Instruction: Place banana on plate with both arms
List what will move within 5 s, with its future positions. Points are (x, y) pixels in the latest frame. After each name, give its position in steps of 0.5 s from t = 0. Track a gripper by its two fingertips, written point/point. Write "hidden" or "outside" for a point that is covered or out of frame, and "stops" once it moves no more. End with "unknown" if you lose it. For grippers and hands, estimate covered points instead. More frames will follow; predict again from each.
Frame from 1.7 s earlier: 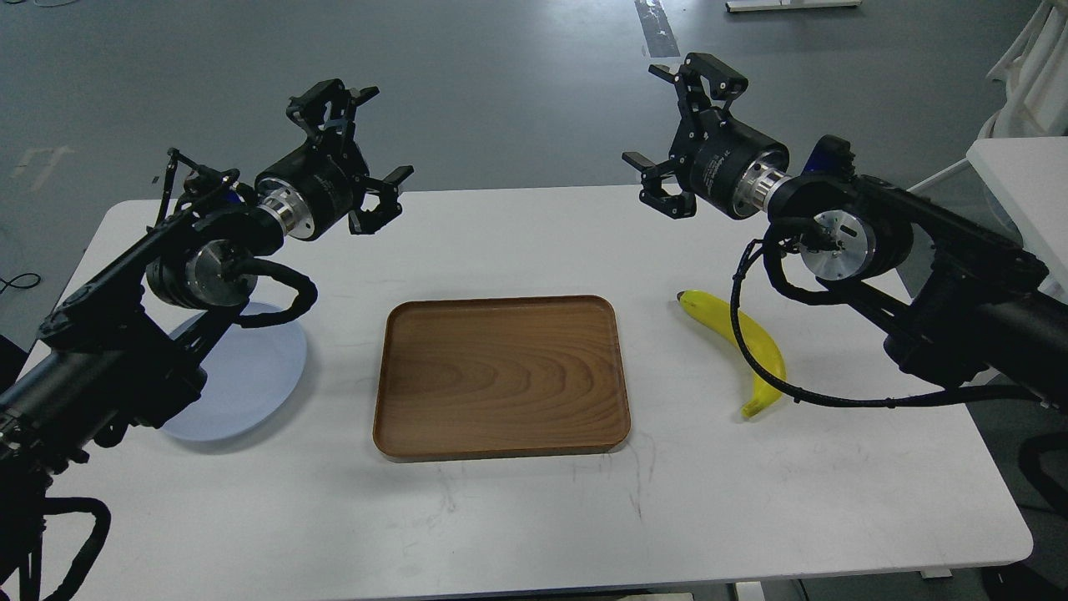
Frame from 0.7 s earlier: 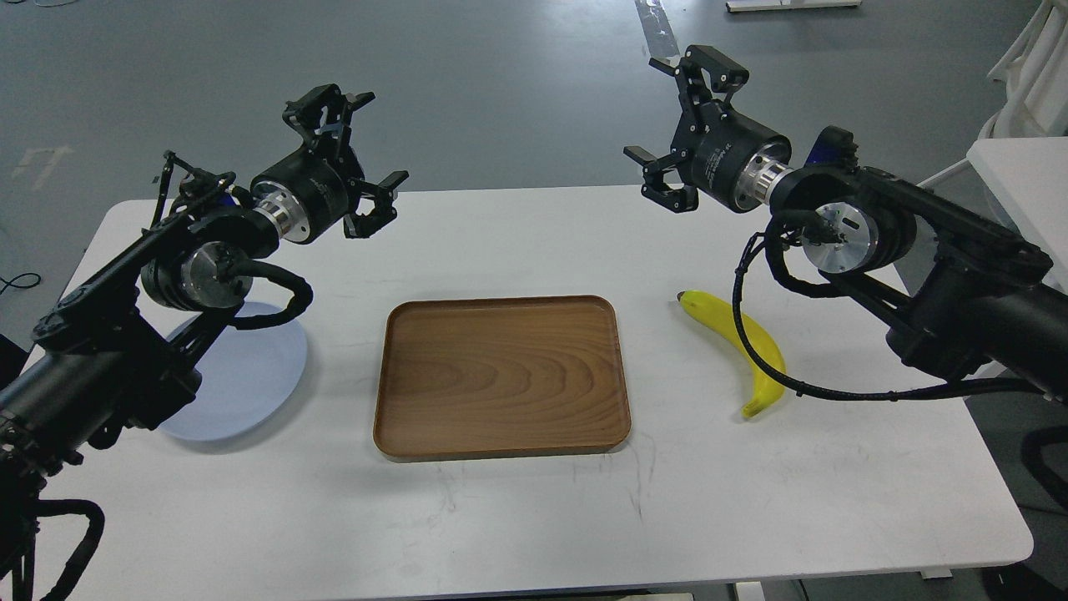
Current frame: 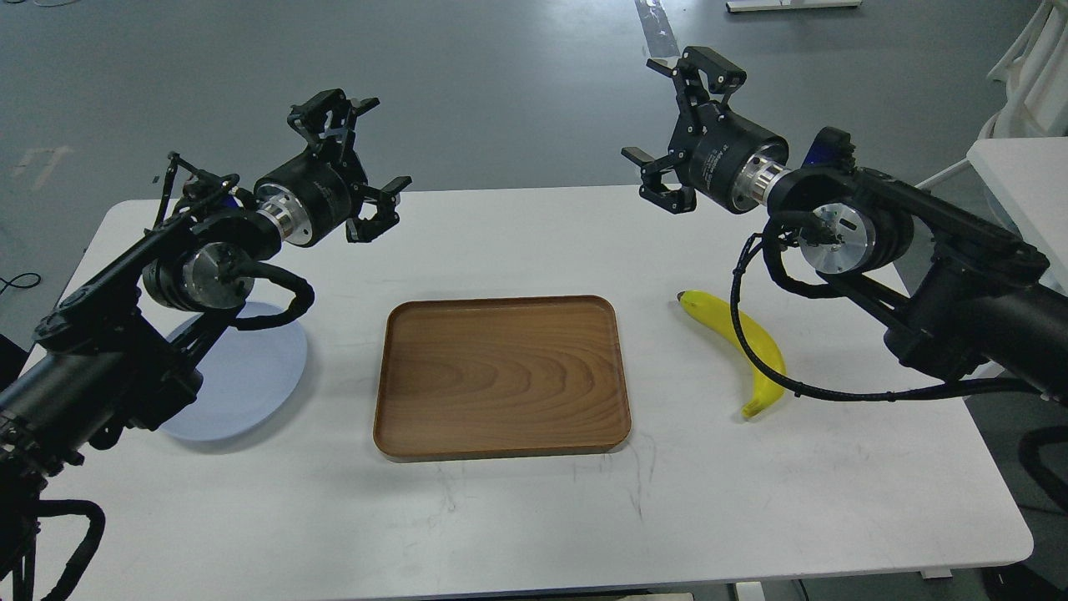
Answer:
light blue plate: (225, 371) (225, 371) (225, 371) (225, 371) (225, 371) (225, 371) (225, 371) (225, 371) (225, 371) (233, 360) (241, 348)
robot's left gripper: (369, 95)/(403, 166) (370, 95)/(404, 166) (371, 104)/(401, 174) (395, 154)/(355, 181) (234, 286)/(173, 286) (178, 324)/(112, 325) (195, 340)/(132, 342) (195, 350)/(138, 352) (190, 356)/(145, 358) (171, 364)/(171, 364) (164, 349)/(164, 349)
robot's right gripper: (653, 64)/(628, 145) (651, 64)/(626, 145) (650, 59)/(625, 141) (661, 4)/(633, 93) outside/(624, 27) outside/(627, 28) outside/(627, 17) outside/(626, 30) outside/(627, 30) outside/(642, 29) outside/(639, 30)

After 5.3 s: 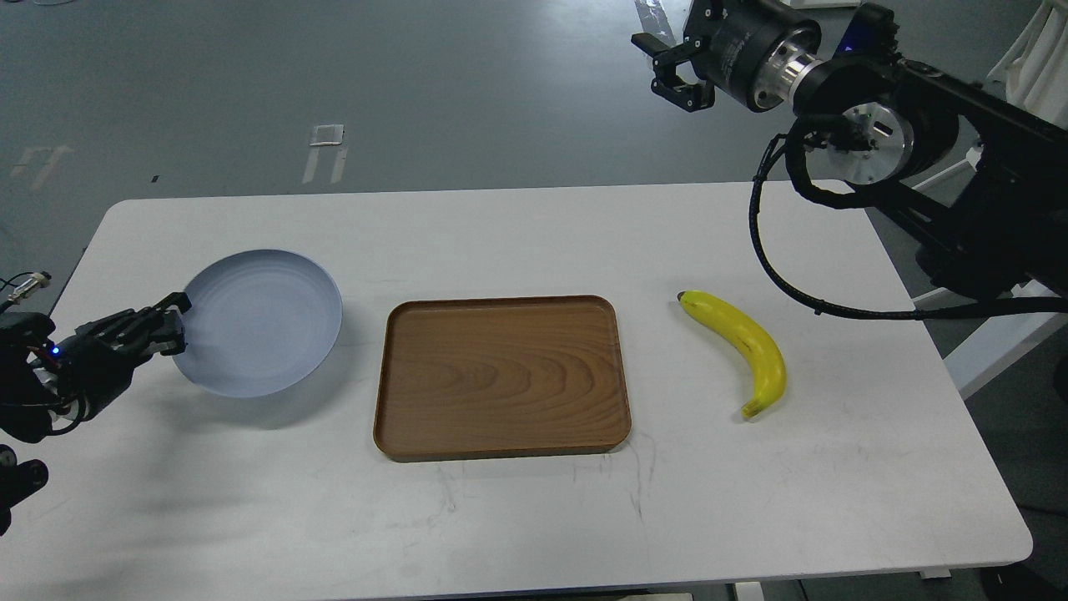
light blue plate: (257, 322) (390, 317) (484, 357) (499, 360) (511, 370) stops
robot's left gripper: (186, 294)/(186, 294) (337, 277)/(337, 277) (433, 302)/(433, 302) (455, 308)/(453, 307) (499, 316)/(454, 288) (445, 60)/(421, 107) (413, 68)/(437, 142) (391, 78)/(423, 152) (393, 92)/(423, 164) (376, 85)/(408, 157) (371, 80)/(402, 152)
robot's right gripper: outside/(639, 31) outside/(640, 28) outside/(644, 28) outside/(647, 32) outside/(654, 29) outside/(663, 62) (702, 25)/(683, 110) (721, 126)/(760, 158) (778, 302)/(832, 291) (751, 338)/(794, 329) (736, 353)/(757, 347)

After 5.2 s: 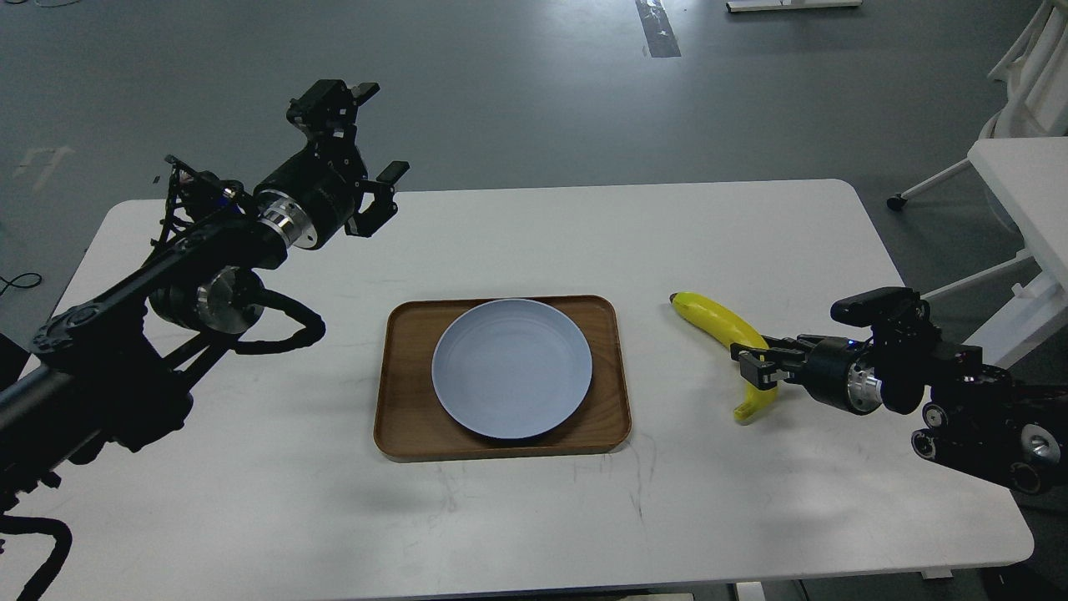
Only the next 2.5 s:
yellow banana: (736, 347) (657, 246) (558, 290) (520, 338) (521, 350) (526, 354)
robot's left gripper: (368, 80)/(400, 152) (362, 74)/(394, 146) (336, 60)/(369, 134) (324, 60)/(357, 134) (328, 58)/(362, 132) (341, 84)/(382, 153)
robot's right gripper: (738, 351)/(753, 346) (694, 241)/(707, 237) (545, 303)/(557, 295) (508, 359)/(553, 330) (522, 258)/(572, 249) (645, 28)/(632, 110)

